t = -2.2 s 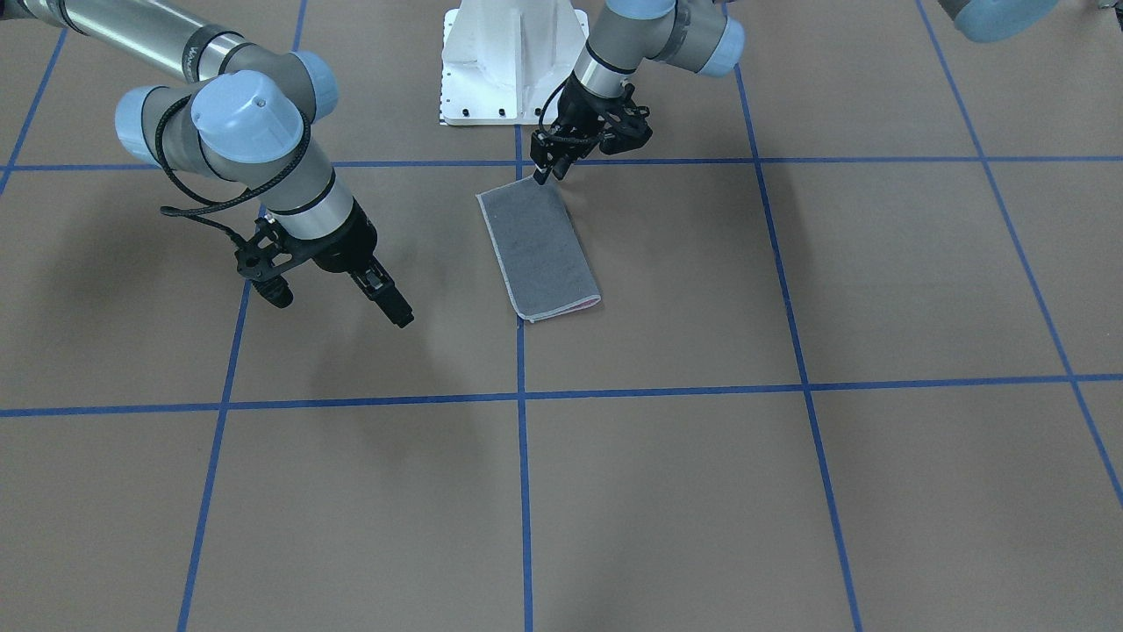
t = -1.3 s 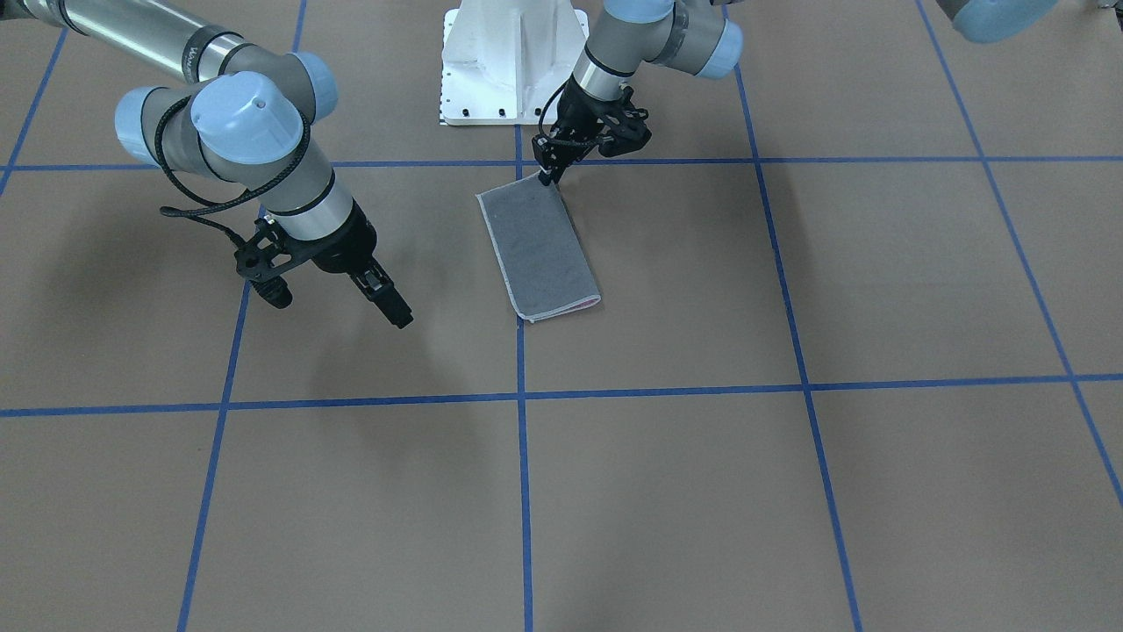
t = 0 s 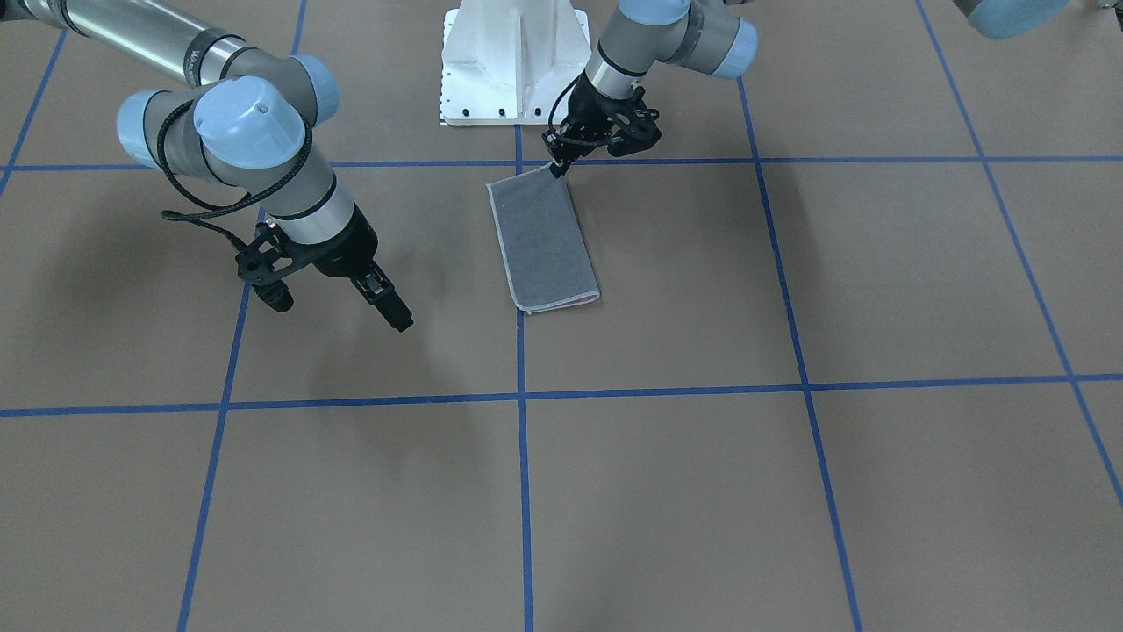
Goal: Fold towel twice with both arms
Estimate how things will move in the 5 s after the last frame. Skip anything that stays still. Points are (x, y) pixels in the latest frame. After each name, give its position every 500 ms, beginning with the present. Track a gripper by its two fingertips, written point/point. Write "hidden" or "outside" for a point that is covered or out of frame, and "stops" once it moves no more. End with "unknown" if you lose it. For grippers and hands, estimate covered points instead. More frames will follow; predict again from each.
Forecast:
grey towel with pink lining: (544, 239) (545, 250) (546, 262) (547, 273) (544, 279) (539, 291) (533, 311) (526, 327) (518, 335) (510, 343) (494, 347)
robot's left gripper: (559, 174)/(559, 175) (574, 187)/(574, 187) (590, 208)/(589, 208) (596, 217)/(595, 217) (597, 223)/(596, 223) (569, 225)/(568, 225) (539, 262)/(538, 262) (529, 308)/(528, 309) (511, 326)/(510, 326) (497, 328)/(496, 328) (479, 326)/(479, 326)
robot's right gripper: (405, 326)/(373, 286) (403, 327)/(371, 287) (397, 332)/(367, 291) (397, 334)/(366, 292) (400, 333)/(369, 292) (396, 336)/(365, 294) (340, 358)/(312, 312) (330, 362)/(302, 316) (329, 362)/(301, 317) (329, 363)/(301, 317) (305, 376)/(278, 329)

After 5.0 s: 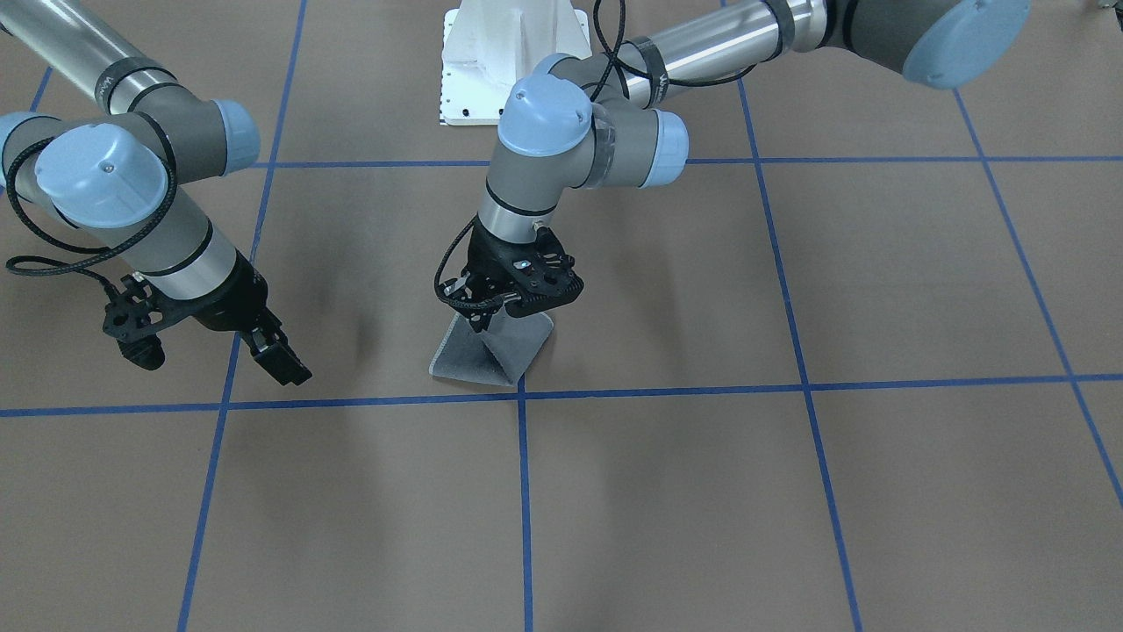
robot's left gripper: (478, 326)/(477, 327) (453, 312)/(452, 312) (457, 314)/(456, 314) (448, 340)/(447, 340) (458, 346)/(420, 360) (471, 331)/(409, 353) (591, 318)/(535, 341) (661, 322)/(609, 346) (668, 325)/(617, 350) (671, 326)/(620, 352) (683, 328)/(634, 354)
robot's right gripper: (304, 376)/(277, 329) (291, 384)/(264, 336) (289, 387)/(263, 339) (289, 388)/(262, 339) (289, 388)/(263, 339) (305, 389)/(278, 341) (367, 402)/(346, 352) (446, 402)/(426, 353) (469, 403)/(441, 361) (471, 385)/(423, 360) (460, 367)/(413, 354)

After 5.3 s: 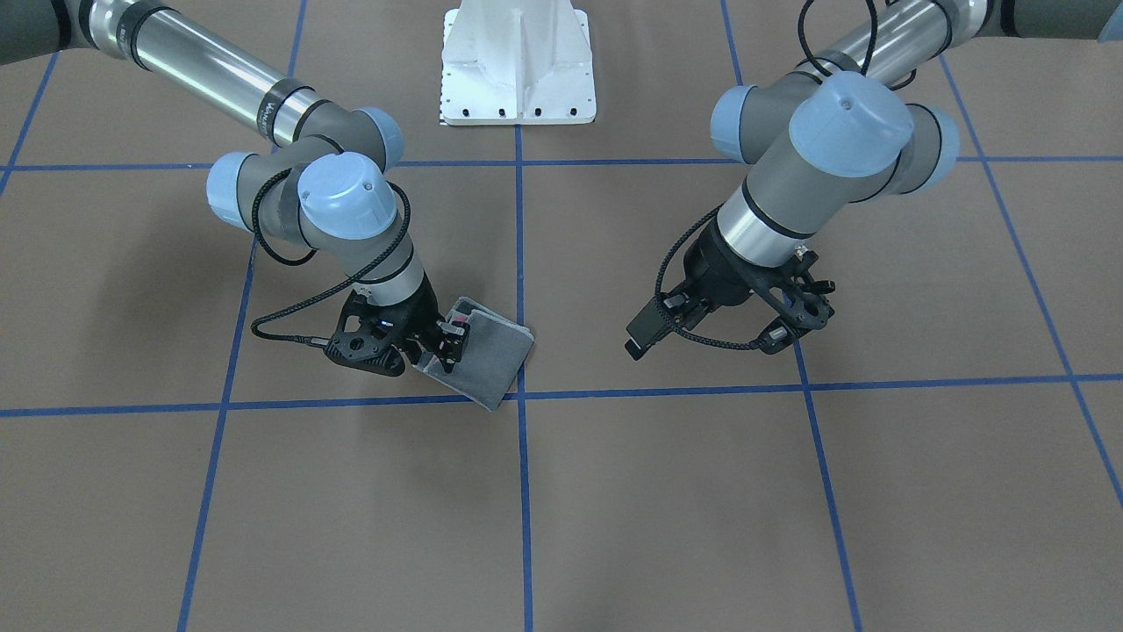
robot's right gripper: (451, 366)/(417, 358) (446, 349)/(413, 341) (464, 329)/(437, 313) (465, 322)/(442, 304) (465, 319)/(446, 305) (461, 316)/(448, 306) (456, 310)/(456, 310) (460, 309)/(460, 309) (463, 298)/(463, 298) (451, 293)/(451, 293) (452, 287)/(452, 287)

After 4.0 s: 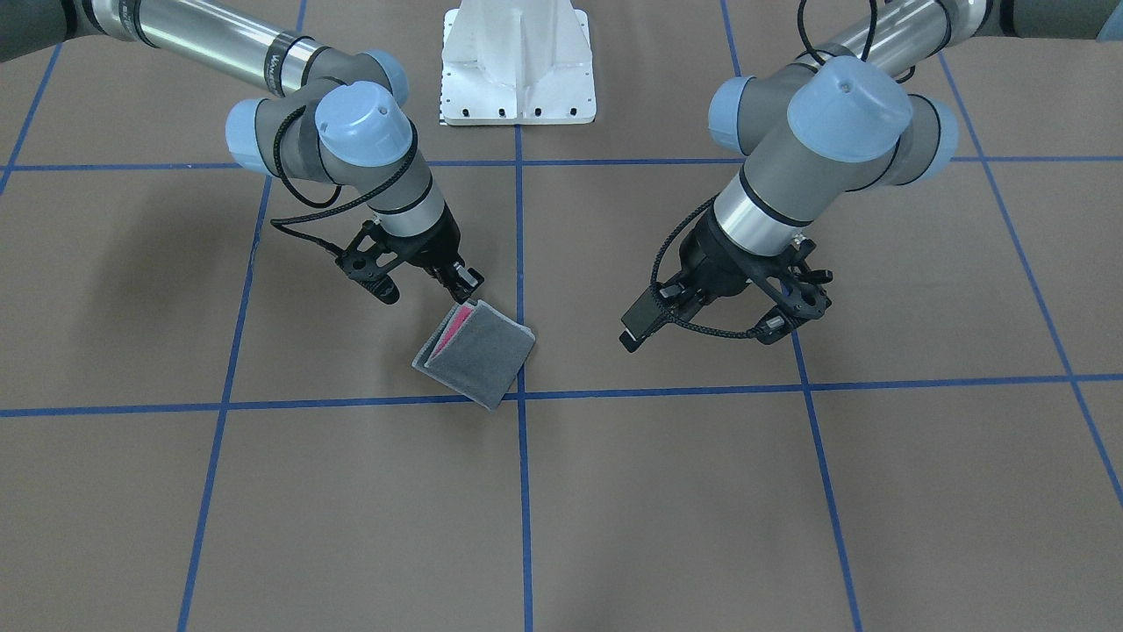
robot's left gripper: (677, 319)/(628, 344) (676, 317)/(627, 342) (676, 316)/(626, 340) (676, 316)/(627, 340) (675, 316)/(626, 340) (675, 316)/(626, 340) (709, 324)/(659, 347) (836, 319)/(772, 328) (990, 307)/(916, 301) (1082, 286)/(1011, 275) outside/(1069, 263)
robot's right gripper: (463, 298)/(463, 298) (450, 292)/(450, 292) (451, 287)/(451, 287) (452, 283)/(452, 283) (455, 277)/(451, 275) (455, 270)/(426, 249) (373, 315)/(328, 287) (233, 370)/(178, 348) (77, 384)/(13, 373) outside outside

